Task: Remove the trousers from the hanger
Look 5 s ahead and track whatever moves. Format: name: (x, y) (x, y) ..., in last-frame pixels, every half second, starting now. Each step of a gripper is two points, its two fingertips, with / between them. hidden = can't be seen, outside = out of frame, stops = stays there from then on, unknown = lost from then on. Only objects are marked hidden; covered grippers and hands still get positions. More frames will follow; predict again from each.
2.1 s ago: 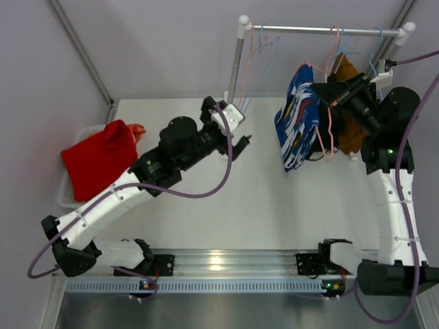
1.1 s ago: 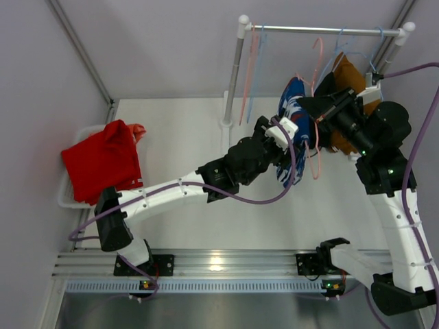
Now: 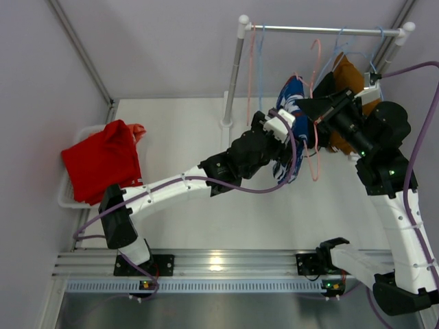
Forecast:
blue patterned trousers: (289, 129) (288, 127) (285, 129) (283, 133) (284, 112) (260, 84) (151, 75) (44, 160) (61, 192) (78, 160) (89, 159)
pink wire hanger: (308, 112) (307, 112) (311, 117) (309, 120) (305, 120) (306, 137) (305, 138) (296, 133) (292, 130) (295, 128) (300, 117)
robot's left gripper: (272, 124)/(295, 140) (286, 130)/(292, 135) (287, 130)/(289, 131) (288, 113)/(290, 114) (288, 78)/(290, 80) (267, 43)/(270, 45) (94, 23)/(98, 23) (8, 136)/(12, 134) (33, 173)/(35, 171) (82, 121)/(84, 121) (105, 127)/(126, 125)
robot's right gripper: (297, 100)/(297, 100) (296, 100)/(296, 100) (302, 106)/(302, 106) (306, 111)/(306, 111) (305, 127)/(305, 127) (305, 138)/(305, 138) (304, 134)/(304, 134) (295, 129)/(295, 129) (290, 125)/(290, 125) (292, 123)/(292, 123) (300, 117)/(300, 117)

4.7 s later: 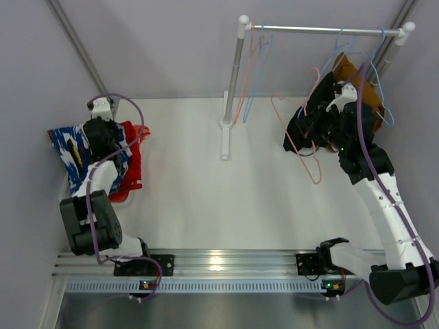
pink wire hanger: (298, 127) (302, 109) (295, 74) (278, 69) (271, 73) (267, 74) (264, 73) (263, 71) (264, 68) stops
black trousers: (313, 116) (313, 116) (313, 116) (313, 116) (313, 116) (313, 116) (313, 116) (307, 117) (298, 119) (297, 127) (297, 136)
blue wire hanger: (327, 71) (327, 71) (327, 71) (327, 71) (327, 71) (327, 71) (327, 71) (324, 71) (322, 69) (322, 75) (321, 84)
robot's left gripper: (106, 124)/(108, 124) (98, 113)/(126, 112) (94, 108)/(124, 106) (100, 117)/(128, 113) (100, 118)/(128, 115) (95, 112)/(125, 109) (94, 108)/(123, 105) (96, 108)/(124, 104) (96, 106)/(124, 102) (102, 87)/(131, 89) (204, 100)/(222, 127)
robot's right gripper: (298, 120)/(298, 120) (302, 113)/(302, 113) (298, 70)/(298, 70) (269, 69)/(269, 69) (268, 81)/(276, 81) (323, 83)/(337, 89) (315, 76)/(324, 83) (309, 69)/(311, 71) (312, 65)/(312, 65) (315, 62)/(315, 62) (309, 78)/(309, 78)

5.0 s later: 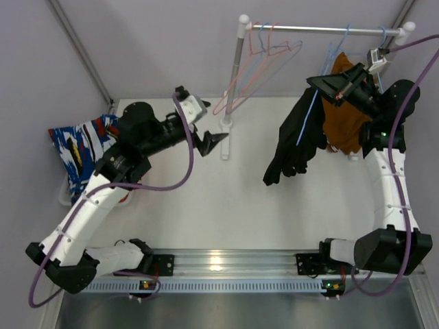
black trousers: (296, 136) (296, 144) (302, 141) (305, 137) (303, 138) (298, 151) (291, 154) (284, 163) (278, 130) (235, 83) (100, 45)
blue wire hanger: (321, 84) (319, 94) (321, 91) (324, 86) (323, 88) (316, 100) (308, 109) (301, 120) (297, 124) (292, 127) (289, 127)
robot's left gripper: (211, 104)/(228, 132) (271, 148)/(283, 178) (268, 167)/(282, 193) (270, 167)/(288, 191) (263, 149)/(283, 171) (273, 141)/(290, 167) (286, 136)/(298, 154) (291, 148)/(292, 149) (282, 113)/(282, 114) (232, 40)/(233, 41) (76, 12)/(78, 12)
robot's right gripper: (309, 79)/(309, 79) (305, 92)/(305, 92) (305, 89)/(305, 89) (310, 80)/(310, 80) (309, 84)/(309, 84) (300, 97)/(300, 97) (290, 108)/(290, 108) (287, 115)/(287, 115) (296, 126)/(296, 126) (296, 136)/(296, 136) (296, 134)/(296, 134)

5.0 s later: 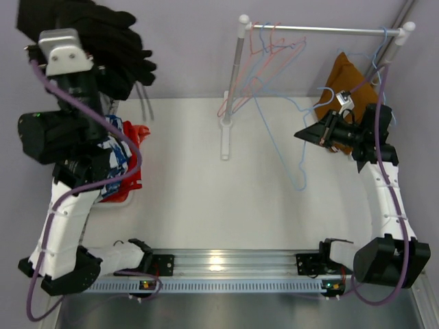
black trousers: (86, 43) (42, 135) (56, 122) (70, 129) (82, 147) (87, 158) stops
blue wire hanger: (289, 127) (291, 127) (295, 117) (296, 112) (298, 110) (310, 110) (339, 115) (336, 89) (324, 79) (313, 73) (306, 73)
robot's left gripper: (62, 16)/(65, 16) (21, 92)/(23, 91) (57, 87)/(58, 87) (47, 105)/(48, 104) (100, 150)/(102, 151) (96, 146)/(123, 153) (118, 129)/(142, 139) (149, 108)/(173, 118) (154, 107)/(179, 115) (154, 112)/(179, 120) (148, 110)/(174, 118)
robot's right gripper: (296, 134)/(296, 134) (296, 134)/(296, 134) (304, 129)/(304, 129) (304, 127)/(304, 127) (305, 124)/(305, 124) (312, 123)/(312, 123) (337, 125)/(337, 125) (336, 88)/(336, 88) (323, 71)/(323, 71) (308, 74)/(308, 74) (297, 83)/(305, 82)

